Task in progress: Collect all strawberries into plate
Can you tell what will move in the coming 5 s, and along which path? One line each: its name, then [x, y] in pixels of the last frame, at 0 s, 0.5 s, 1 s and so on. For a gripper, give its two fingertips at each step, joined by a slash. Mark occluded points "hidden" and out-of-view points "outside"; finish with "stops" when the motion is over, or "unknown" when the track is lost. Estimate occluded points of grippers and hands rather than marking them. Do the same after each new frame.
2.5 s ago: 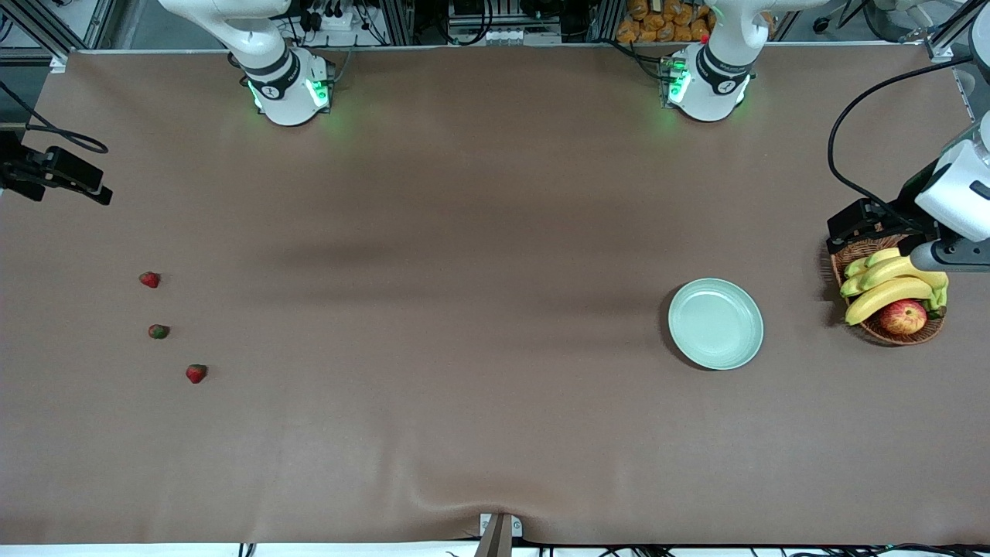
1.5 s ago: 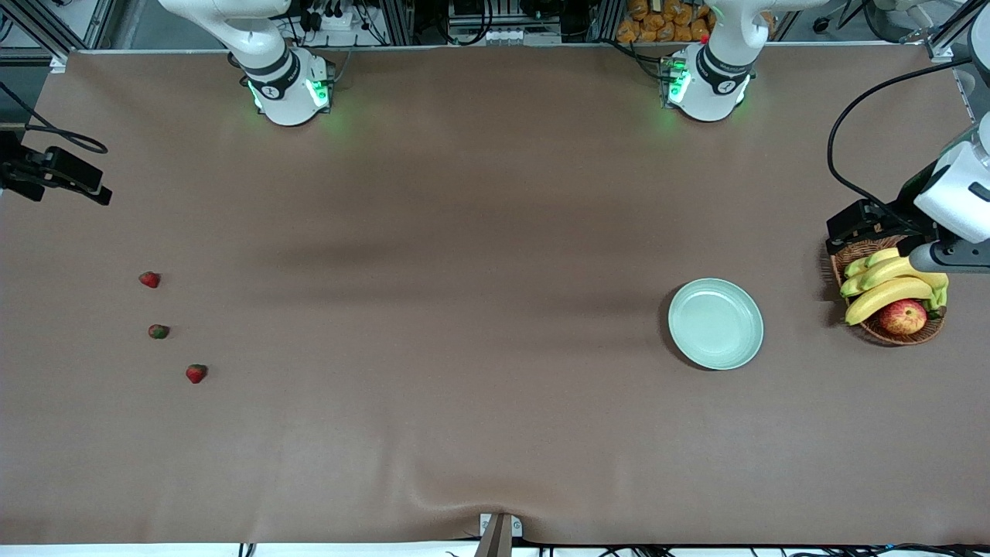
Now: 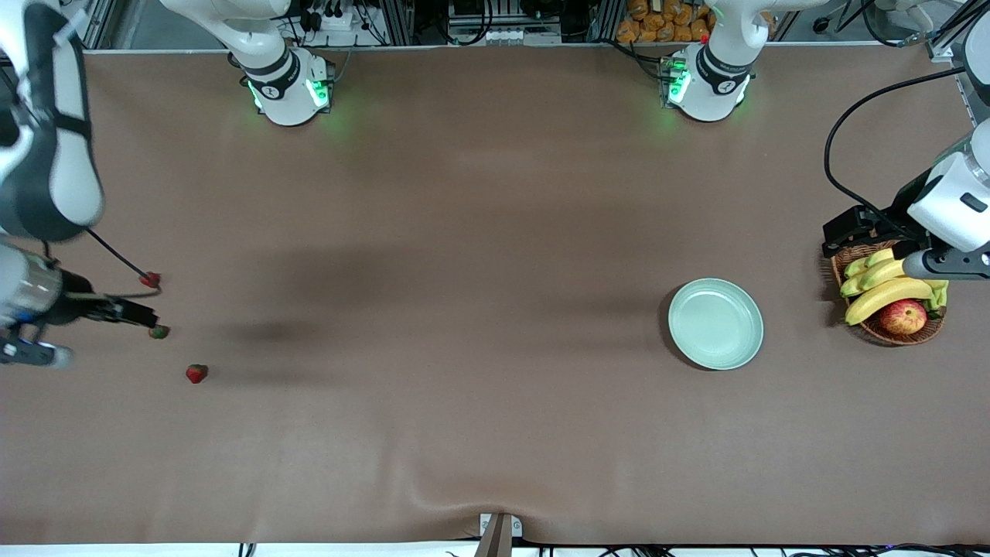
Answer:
red strawberry: [196, 373] [196, 373] hidden hidden hidden [278, 387] hidden hidden hidden hidden hidden
robot's left gripper: [827, 253]/[891, 254] [826, 254]/[890, 254] [827, 254]/[891, 255] [826, 255]/[890, 256] [828, 257]/[893, 257] [829, 257]/[893, 258] [822, 257]/[887, 259] [822, 257]/[887, 259] [812, 258]/[876, 261] [812, 258]/[876, 261] [799, 269]/[861, 272]
robot's right gripper: [100, 314]/[150, 321] [134, 361]/[177, 365] [155, 375]/[196, 378] [172, 374]/[212, 377] [186, 372]/[204, 373] [221, 387]/[235, 385] [346, 368]/[359, 362] [461, 317]/[472, 308] [505, 301]/[516, 292] [520, 299]/[531, 289] [496, 324]/[529, 299]

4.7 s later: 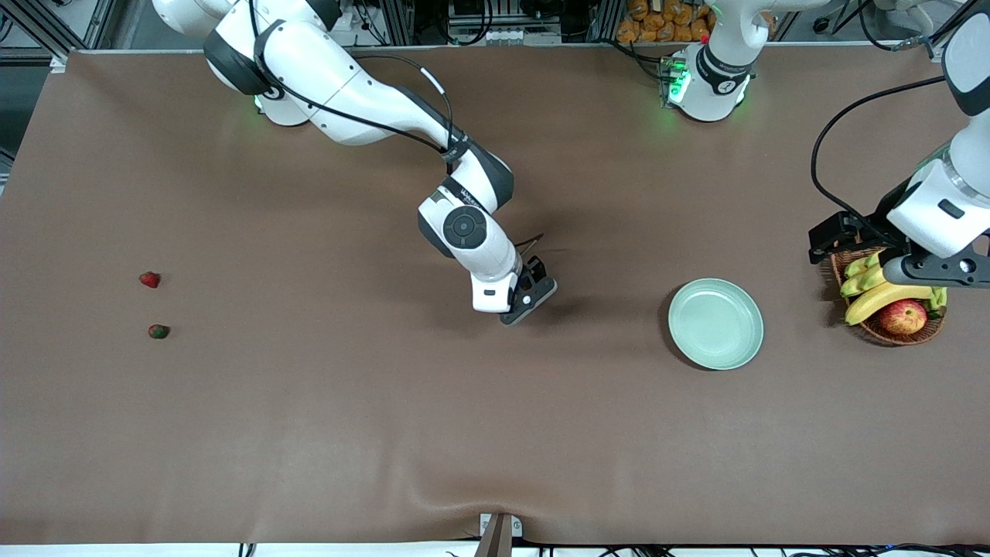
robot's left gripper: [813, 260]/[877, 262] [772, 268]/[833, 274] [653, 279]/[710, 277] [544, 300]/[593, 296] [507, 302]/[551, 298] [507, 294]/[547, 286] [511, 296]/[547, 286] [511, 298]/[531, 292] [516, 300]/[528, 295] [568, 325]/[582, 318] [656, 328]/[671, 323]
robot's right gripper: [514, 307]/[536, 289] [458, 341]/[495, 318] [328, 369]/[371, 356] [208, 368]/[252, 363] [114, 344]/[156, 343] [106, 339]/[147, 338] [131, 333]/[170, 331] [133, 328]/[171, 327] [146, 328]/[169, 327] [156, 331]/[170, 330] [216, 363]/[231, 356]

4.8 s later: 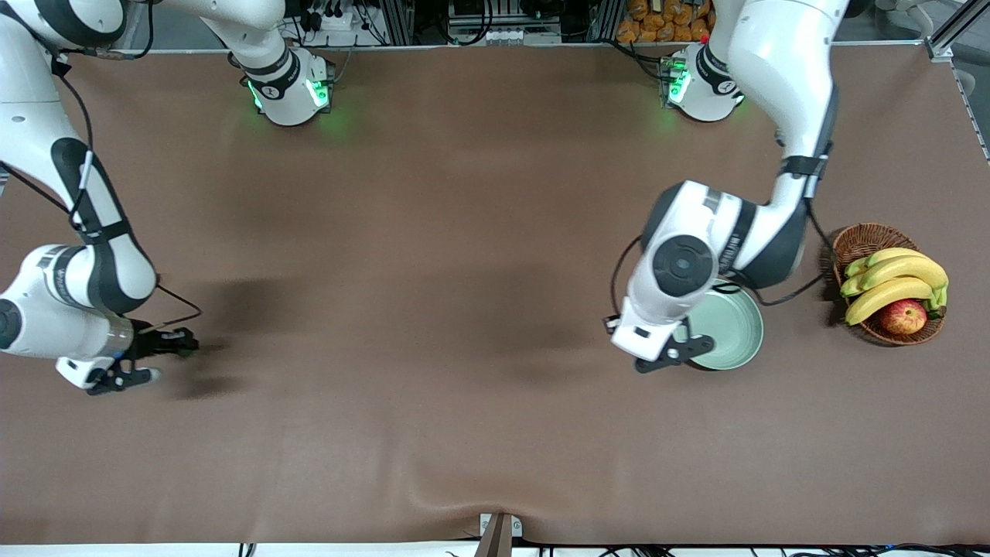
robot's left gripper: [628, 328]/[644, 323] [694, 335]/[710, 331] [705, 333]/[721, 329] [696, 338]/[738, 330] [646, 330]/[688, 322] [590, 311]/[632, 303] [527, 311]/[565, 299] [517, 318]/[549, 301] [523, 319]/[545, 303] [530, 318]/[542, 309] [558, 340]/[570, 333]
robot's right gripper: [180, 349]/[195, 345] [291, 368]/[305, 358] [403, 339]/[413, 325] [498, 316]/[507, 302] [520, 316]/[532, 298] [463, 351]/[493, 320] [350, 370]/[391, 344] [237, 343]/[283, 329] [171, 303]/[213, 298] [122, 283]/[160, 274] [125, 288]/[161, 276]

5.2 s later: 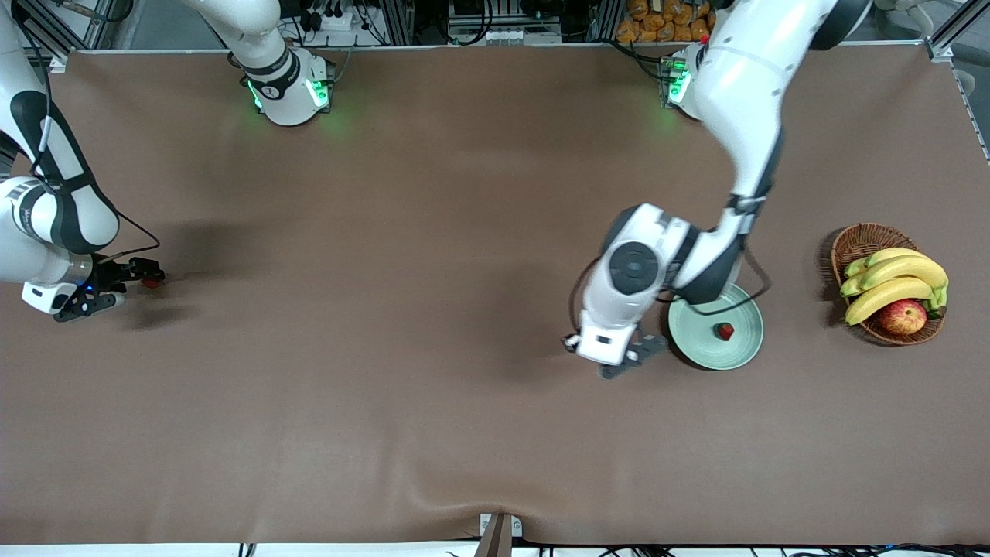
red strawberry: [150, 280] [150, 280] [154, 288] [215, 319] [286, 353] hidden hidden hidden [510, 315] [521, 311] hidden
robot's left gripper: [584, 346]/[597, 339] [687, 348]/[703, 344] [741, 331]/[757, 330] [709, 318]/[724, 317] [703, 320]/[723, 318] [704, 339]/[747, 333] [669, 340]/[712, 329] [641, 341]/[682, 326] [630, 342]/[670, 327] [612, 341]/[651, 326] [599, 342]/[637, 325]
robot's right gripper: [124, 287]/[159, 274] [131, 285]/[162, 275] [144, 283]/[156, 278] [203, 333]/[214, 322] [293, 359]/[303, 346] [392, 351]/[399, 338] [468, 324]/[473, 310] [490, 322]/[495, 309] [509, 321]/[512, 308] [515, 326]/[521, 302] [479, 358]/[494, 319]

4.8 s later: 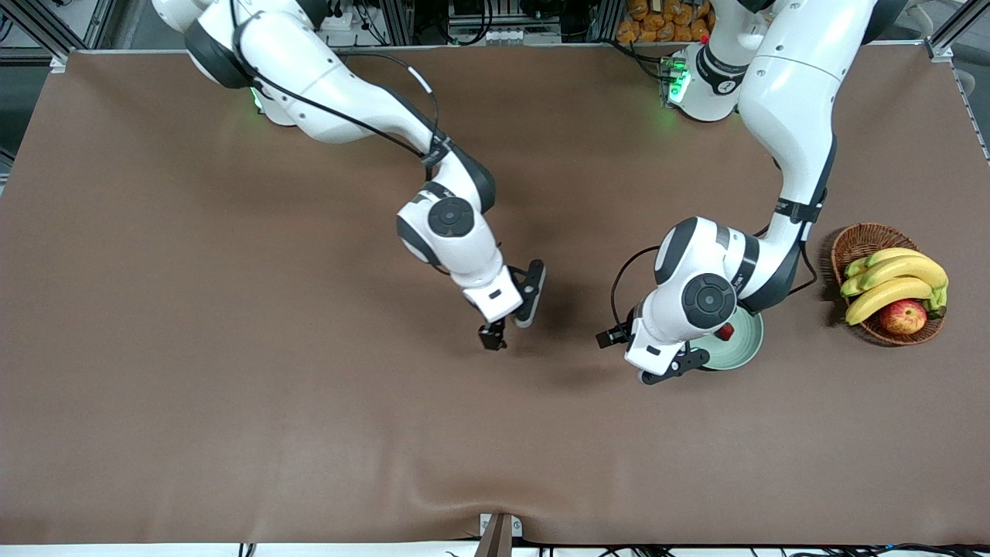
red strawberry: hidden [521, 316] [521, 316] hidden hidden hidden hidden hidden hidden hidden [722, 353]
robot's left gripper: [607, 340]/[646, 325] [568, 342]/[604, 323] [530, 338]/[564, 321] [503, 319]/[533, 307] [507, 318]/[531, 308] [514, 320]/[528, 314] [560, 357]/[575, 350] [659, 359]/[677, 354] [716, 343]/[732, 340] [704, 339]/[729, 335] [758, 340]/[807, 332]
robot's right gripper: [502, 345]/[513, 308] [421, 366]/[448, 326] [255, 343]/[306, 310] [163, 304]/[226, 282] [144, 278]/[207, 270] [131, 257]/[190, 252] [83, 213]/[144, 212] [70, 206]/[129, 207] [62, 199]/[119, 203] [55, 200]/[115, 205] [74, 203]/[134, 205]

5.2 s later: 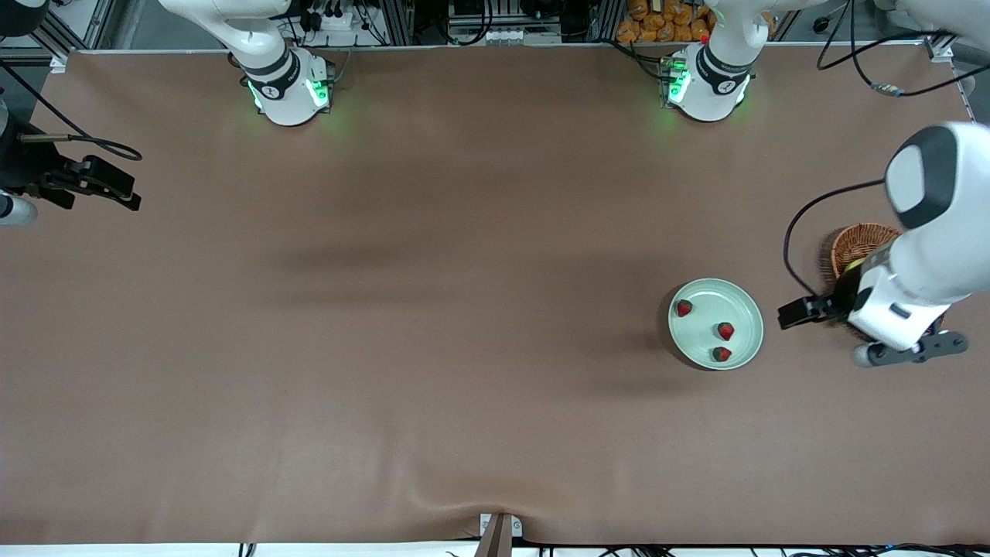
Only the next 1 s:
robot's left gripper: [783, 325]/[834, 316] [809, 295]/[867, 289] [842, 238]/[910, 239]

